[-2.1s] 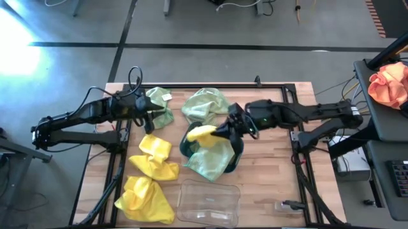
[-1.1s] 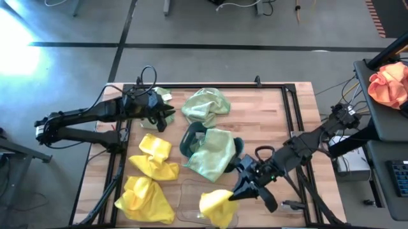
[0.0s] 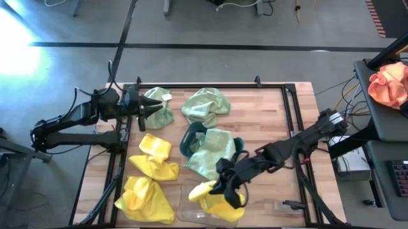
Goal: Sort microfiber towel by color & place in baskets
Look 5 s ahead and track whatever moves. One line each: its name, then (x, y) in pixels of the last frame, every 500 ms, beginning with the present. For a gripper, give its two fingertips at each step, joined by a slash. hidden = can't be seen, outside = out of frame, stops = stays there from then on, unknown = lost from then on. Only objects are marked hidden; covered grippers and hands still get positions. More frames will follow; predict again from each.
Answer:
yellow microfiber towel: (217, 202) (208, 202) (193, 202) (198, 202) (200, 202) (202, 201) stops
robot's left gripper: (162, 102)/(162, 106) (158, 101)/(159, 105) (154, 102)/(155, 106) (151, 103)/(151, 107) (149, 104)/(150, 107) (148, 104)/(148, 107) (146, 102)/(147, 106) (145, 90)/(147, 94) (144, 92)/(146, 95) (142, 98)/(144, 102) (142, 103)/(143, 106)
robot's right gripper: (210, 194)/(210, 194) (199, 200)/(199, 200) (198, 200)/(198, 197) (203, 200)/(204, 196) (205, 190)/(207, 186) (200, 164)/(201, 160) (206, 127)/(207, 124) (218, 100)/(219, 98) (210, 100)/(212, 98) (209, 107)/(210, 105) (212, 102)/(213, 100)

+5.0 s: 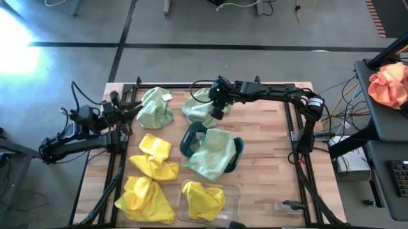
robot's right gripper: (212, 102)/(213, 100) (215, 104)/(216, 102) (210, 106)/(210, 104) (211, 110)/(213, 107) (211, 110)/(212, 108) (220, 105)/(221, 103) (223, 101)/(224, 99) (220, 105)/(223, 101) (215, 106)/(218, 102) (210, 109)/(212, 105) (211, 109)/(213, 104)

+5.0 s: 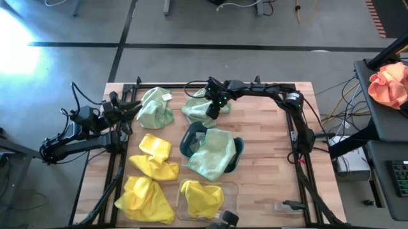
green microfiber towel: (205, 106) (205, 106) (203, 106) (199, 107) (196, 110) (195, 116) (199, 132) (204, 147) (206, 153) stops
robot's left gripper: (141, 103)/(142, 106) (141, 103)/(142, 106) (141, 103)/(143, 106) (142, 104)/(143, 107) (143, 105)/(144, 108) (144, 108)/(145, 111) (144, 110)/(145, 113) (145, 111)/(145, 115) (145, 113)/(145, 116) (145, 115)/(145, 118) (147, 118)/(147, 121)
robot's right gripper: (211, 109)/(213, 104) (211, 108)/(212, 107) (207, 103)/(207, 103) (203, 95)/(203, 95) (197, 97)/(197, 97) (200, 102)/(200, 102) (207, 125)/(207, 125) (214, 136)/(214, 136) (213, 144)/(213, 142) (209, 128)/(212, 124) (197, 117)/(200, 113)

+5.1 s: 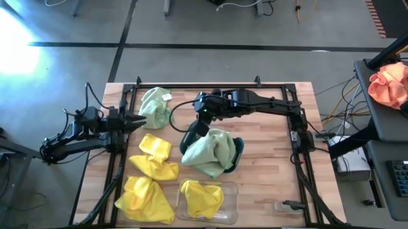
robot's left gripper: (146, 119)/(147, 122) (149, 119)/(148, 122) (131, 76)/(133, 79) (130, 90)/(132, 93) (141, 103)/(143, 105) (146, 109)/(148, 111) (153, 115)/(154, 117) (152, 105)/(154, 107) (153, 110)/(156, 113) (155, 113)/(159, 118) (157, 114)/(160, 117)
robot's right gripper: (198, 115)/(200, 112) (202, 109)/(203, 105) (212, 93)/(213, 89) (216, 86)/(217, 82) (217, 84)/(218, 81) (217, 85)/(218, 81) (216, 87)/(217, 83) (219, 89)/(220, 86) (220, 90)/(221, 86) stops

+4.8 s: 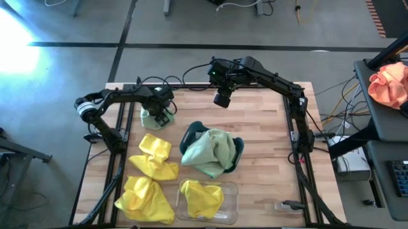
green microfiber towel with white tag: (157, 110) (157, 110) (169, 107) (185, 101) (194, 114) (197, 132) (199, 136) stops
robot's left gripper: (157, 114)/(160, 118) (159, 114)/(160, 115) (169, 115)/(169, 115) (181, 92)/(181, 93) (187, 112)/(187, 113) (192, 136)/(192, 137) (200, 136)/(200, 140) (180, 127)/(183, 134) (159, 133)/(162, 139) (151, 152)/(154, 157) (150, 158)/(153, 163)

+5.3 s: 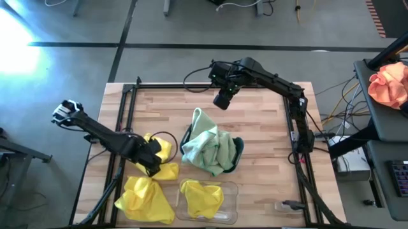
yellow microfiber towel: (154, 159) (156, 160) (166, 162) (181, 166) (194, 178) (200, 194) (199, 200) (202, 203) stops
robot's left gripper: (151, 156)/(154, 162) (155, 160)/(158, 165) (164, 164)/(164, 164) (179, 158)/(179, 158) (202, 176)/(202, 176) (186, 196)/(186, 196) (199, 205)/(199, 205) (201, 207)/(202, 211) (167, 198)/(169, 205) (148, 198)/(152, 203) (144, 188)/(147, 193)
robot's right gripper: (224, 95)/(226, 92) (223, 97)/(225, 94) (223, 97)/(225, 94) (222, 96)/(224, 93) (222, 96)/(223, 93) (222, 100)/(224, 97) (220, 106)/(222, 103) (219, 111)/(221, 107) (222, 116)/(224, 113) stops

